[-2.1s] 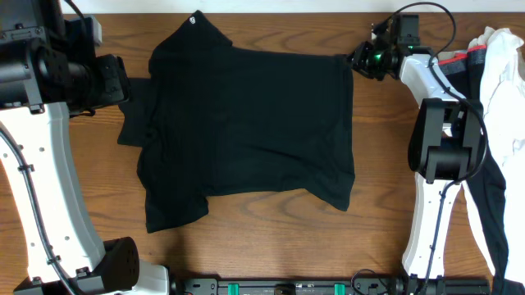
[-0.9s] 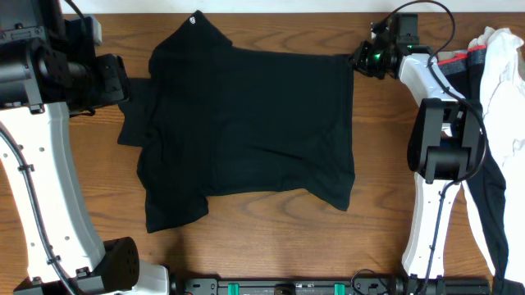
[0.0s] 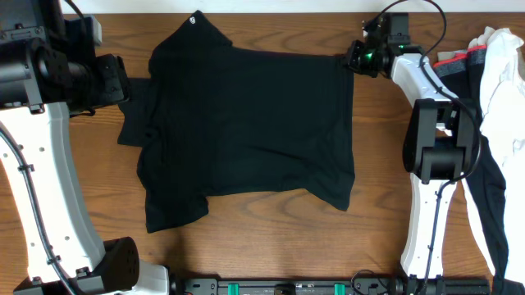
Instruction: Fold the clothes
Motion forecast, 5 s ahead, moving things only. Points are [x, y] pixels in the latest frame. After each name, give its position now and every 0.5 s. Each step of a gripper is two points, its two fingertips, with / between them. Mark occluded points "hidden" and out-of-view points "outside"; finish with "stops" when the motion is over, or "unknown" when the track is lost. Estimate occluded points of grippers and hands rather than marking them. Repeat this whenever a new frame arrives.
robot's right gripper: [342, 58]/[342, 58] [351, 54]/[351, 54] [347, 52]/[356, 55] [342, 58]/[350, 61] [346, 60]/[346, 60] [351, 57]/[351, 57] [351, 56]/[358, 58] [344, 57]/[350, 58] stops

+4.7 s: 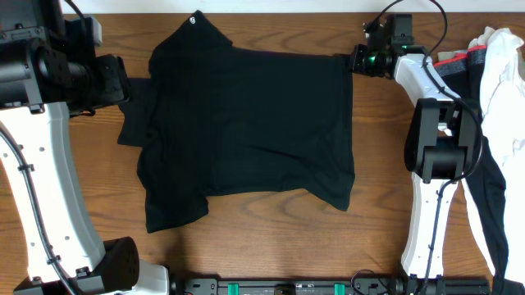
robot's right gripper: [347, 61]/[347, 61] [352, 58]/[352, 58] [364, 41]/[364, 41] [354, 56]/[359, 59] [346, 58]/[353, 61] [343, 59]/[352, 62] [343, 61]/[349, 63] [345, 59]/[345, 59] [348, 50]/[348, 50] [355, 48]/[360, 49] [352, 76]/[367, 82]

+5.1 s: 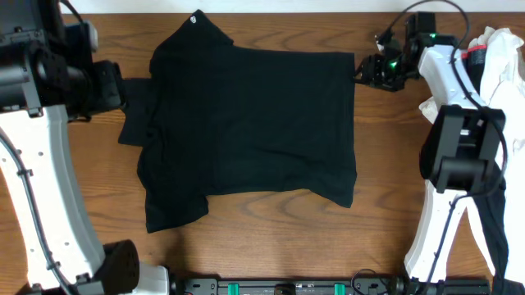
black t-shirt: [240, 121] [240, 121] [240, 121] [240, 121] [240, 121] [240, 121] [240, 121] [242, 122] [250, 125] [258, 128] [258, 128]
robot's left gripper: [91, 99]/[122, 93] [32, 151]/[78, 136] [70, 157]/[109, 141] [62, 167]/[105, 148] [63, 171]/[105, 150] [63, 170]/[106, 149] [62, 171]/[107, 149] [61, 171]/[107, 149] [62, 171]/[108, 149] [108, 201]/[143, 180] [158, 231]/[180, 214]
robot's right gripper: [353, 77]/[368, 81] [381, 80]/[409, 82] [324, 162]/[350, 158] [324, 198]/[350, 193] [355, 207]/[361, 207] [351, 190]/[367, 188] [336, 203]/[353, 199] [349, 195]/[349, 195] [388, 199]/[388, 199] [373, 193]/[402, 200] [372, 192]/[401, 199]

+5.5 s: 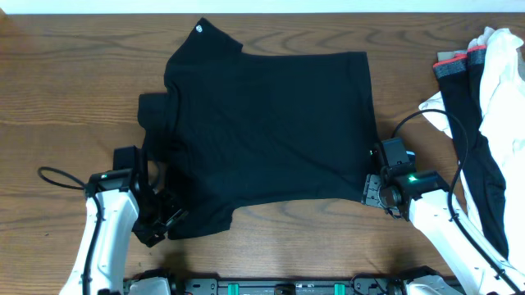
robot's left gripper: [166, 235]/[186, 217] [175, 233]/[183, 226] [178, 232]/[179, 231] [170, 220]/[171, 220] [170, 219]/[171, 219] [169, 214]/[170, 213] stops
robot's right gripper: [372, 192]/[401, 199] [373, 192]/[401, 199] [374, 192]/[398, 197] [369, 197]/[396, 205] [356, 195]/[380, 208] [361, 206]/[377, 219] [360, 197]/[373, 209] [362, 197]/[369, 203] [354, 187]/[371, 199] [363, 191]/[377, 202] [368, 197]/[371, 199]

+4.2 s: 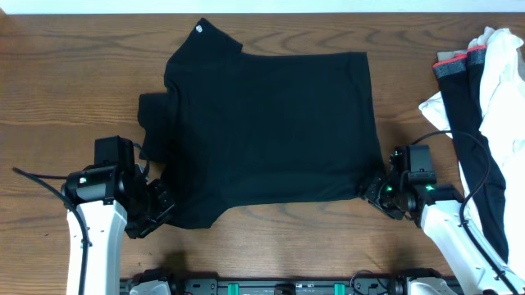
black t-shirt: [259, 128] [259, 128] [260, 132] [264, 141] [264, 138] [266, 125] [269, 120] stops
robot's left gripper: [169, 215]/[170, 214] [169, 215]/[170, 214] [170, 218]/[171, 218] [166, 228]/[167, 227] [164, 188]/[164, 187] [167, 125]/[168, 125] [166, 106]/[167, 105] [169, 104]/[177, 100] [177, 152]/[189, 148] [184, 184]/[199, 176] [187, 175]/[188, 175]
robot's right gripper: [358, 188]/[373, 199] [364, 197]/[376, 206] [372, 200]/[372, 200] [385, 199]/[385, 199] [383, 178]/[384, 179] [392, 151]/[393, 151] [403, 142]/[404, 142] [397, 120]/[407, 127] [384, 138]/[399, 148] [375, 148]/[391, 157] [375, 149]/[390, 158]

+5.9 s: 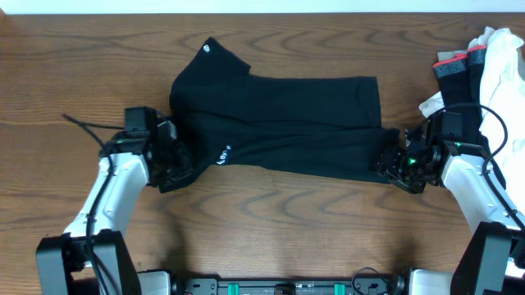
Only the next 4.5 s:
black t-shirt: [270, 120] [270, 121] [270, 122] [271, 124] [272, 127] [274, 133] stops
robot's left gripper: [185, 169]/[195, 165] [198, 167]/[200, 166] [182, 161]/[183, 161] [174, 163]/[175, 163] [159, 170]/[160, 169] [133, 185]/[150, 178] [159, 169]/[176, 164] [205, 168]/[224, 171] [222, 171]/[223, 171] [229, 133]/[230, 133]
robot's right gripper: [371, 166]/[388, 178] [371, 166]/[388, 178] [373, 168]/[389, 178] [377, 172]/[381, 174] [391, 182]/[391, 182] [393, 183]/[406, 189] [393, 171]/[413, 180] [395, 147]/[419, 158] stops

